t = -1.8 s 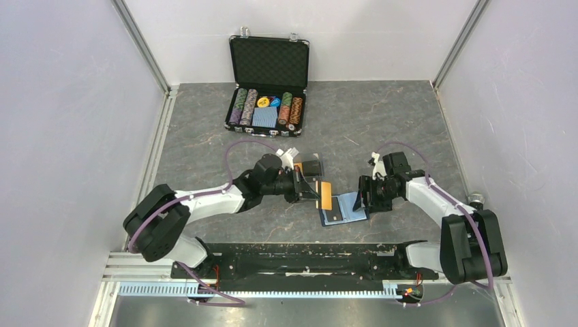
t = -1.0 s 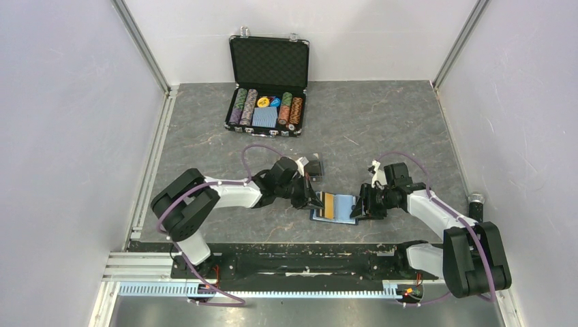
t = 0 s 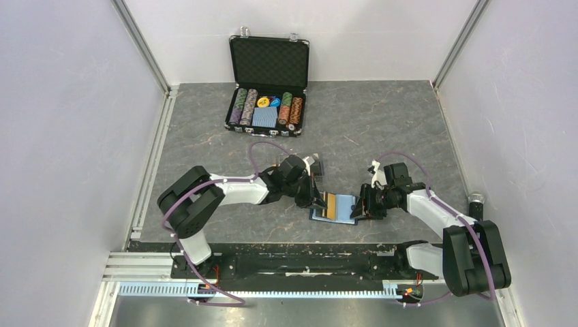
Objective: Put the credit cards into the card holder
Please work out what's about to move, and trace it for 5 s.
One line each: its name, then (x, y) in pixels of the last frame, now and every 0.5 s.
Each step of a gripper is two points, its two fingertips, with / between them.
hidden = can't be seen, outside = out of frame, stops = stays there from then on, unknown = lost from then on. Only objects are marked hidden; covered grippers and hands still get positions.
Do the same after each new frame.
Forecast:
orange credit card with black stripe: (329, 206) (330, 207) (332, 207) (333, 208) (334, 207) (333, 206) (335, 206) (333, 207) (331, 208) (335, 209) (340, 210)
robot's left gripper: (327, 206)/(327, 206) (329, 202)/(329, 202) (328, 207)/(328, 207) (331, 209)/(331, 209) (332, 207)/(332, 207) (330, 206)/(330, 206) (335, 206)/(335, 206) (325, 210)/(333, 209) (320, 208)/(329, 209) (326, 208)/(335, 209) (332, 211)/(341, 213)

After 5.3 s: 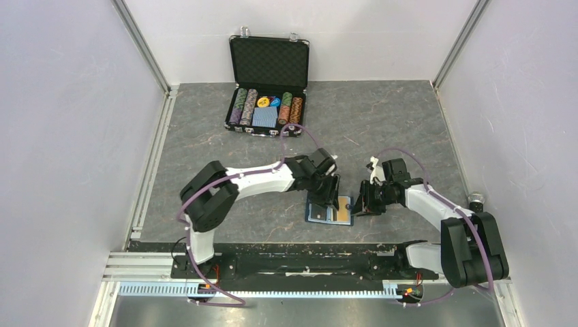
robot's left gripper: (328, 206)/(338, 208) (306, 199)/(314, 198) (307, 203)/(313, 201) (311, 203)/(315, 203) (311, 208)/(316, 207) (320, 205)/(320, 205) (323, 203)/(328, 203) (320, 204)/(326, 205) (312, 207)/(319, 209) (313, 209)/(318, 211) (321, 209)/(322, 210)
robot's right gripper: (351, 213)/(356, 214) (342, 200)/(345, 200) (332, 209)/(332, 209) stops

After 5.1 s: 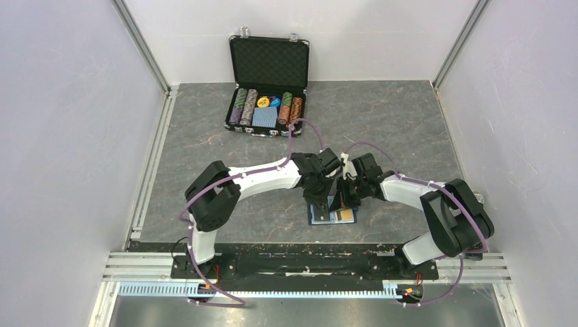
robot's left gripper: (322, 208)/(324, 208) (310, 211)/(315, 212) (314, 211)/(314, 211) (315, 210)/(316, 210) (324, 204)/(327, 205) (322, 207)/(327, 208) (322, 207)/(322, 207) (327, 203)/(333, 205) (337, 212)/(345, 213) (338, 211)/(347, 212) (328, 203)/(337, 204)
robot's right gripper: (330, 210)/(330, 210) (330, 210)/(330, 210) (330, 210)/(330, 210) (330, 210)/(330, 210) (330, 210)/(330, 210) (330, 210)/(330, 210) (329, 199)/(329, 199) (339, 194)/(339, 194) (345, 195)/(345, 195) (346, 197)/(346, 197) (347, 201)/(347, 201)

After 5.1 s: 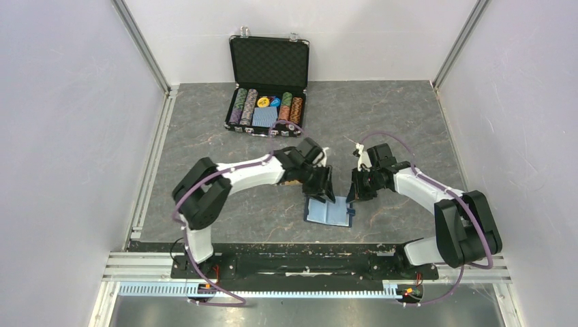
robot's left gripper: (326, 201)/(335, 201) (289, 174)/(296, 170) (276, 168)/(277, 168) (274, 174)/(274, 174) (279, 176)/(279, 176) (279, 175)/(279, 175) (278, 177)/(278, 177) (277, 178)/(277, 178) (277, 179)/(277, 179) (277, 179)/(277, 179) (274, 163)/(277, 163)
robot's right gripper: (347, 200)/(347, 200) (327, 172)/(329, 172) (300, 167)/(305, 167) (293, 171)/(301, 171) (291, 172)/(300, 172) (285, 169)/(294, 169) (291, 169)/(291, 169) (289, 169)/(289, 169) (285, 169)/(286, 169) (283, 169)/(285, 169) (276, 174)/(278, 175)

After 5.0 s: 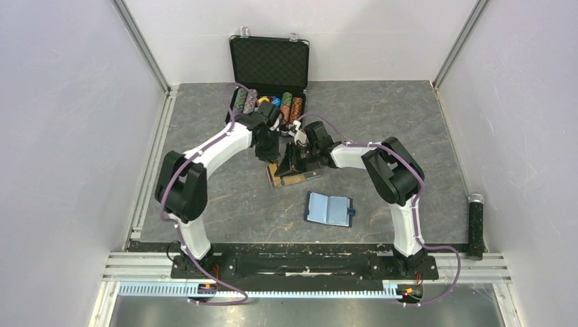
orange credit card with black stripe: (275, 173) (275, 171) (285, 163) (312, 165) (316, 167) (320, 169) (323, 167) (326, 176) (332, 193) (337, 207) (336, 209)
robot's left gripper: (274, 162)/(276, 162) (263, 151)/(269, 150) (266, 147)/(276, 144) (287, 164)/(296, 160) (311, 172)/(316, 169) (318, 171)/(318, 171) (320, 170)/(320, 170) (318, 176)/(320, 174) (310, 204)/(312, 203) (305, 215)/(305, 215) (306, 216)/(306, 216)
robot's right gripper: (276, 175)/(278, 175) (278, 177)/(278, 177) (284, 158)/(284, 158) (317, 170)/(317, 170) (320, 172)/(320, 172) (321, 171)/(329, 177) (325, 170)/(327, 172) (326, 174)/(326, 174) (336, 202)/(336, 202) (337, 208)/(337, 208) (337, 210)/(337, 210)

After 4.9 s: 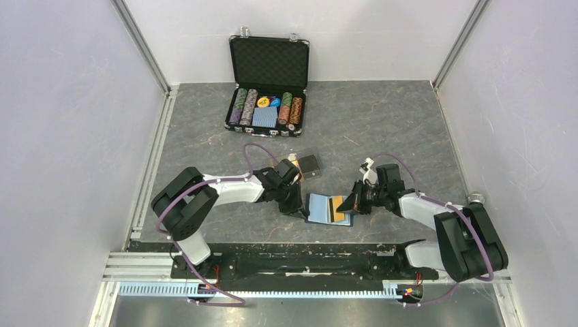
orange credit card with black stripe: (337, 209) (335, 210) (334, 210) (334, 210) (333, 209) stops
robot's right gripper: (337, 210)/(337, 210) (335, 211)/(335, 211) (333, 211)/(333, 211) (333, 210)/(333, 210) (334, 209)/(334, 209) (334, 204)/(334, 204) (328, 205)/(328, 205) (326, 203)/(326, 203) (328, 206)/(328, 206) (331, 211)/(333, 211) (330, 210)/(330, 210)

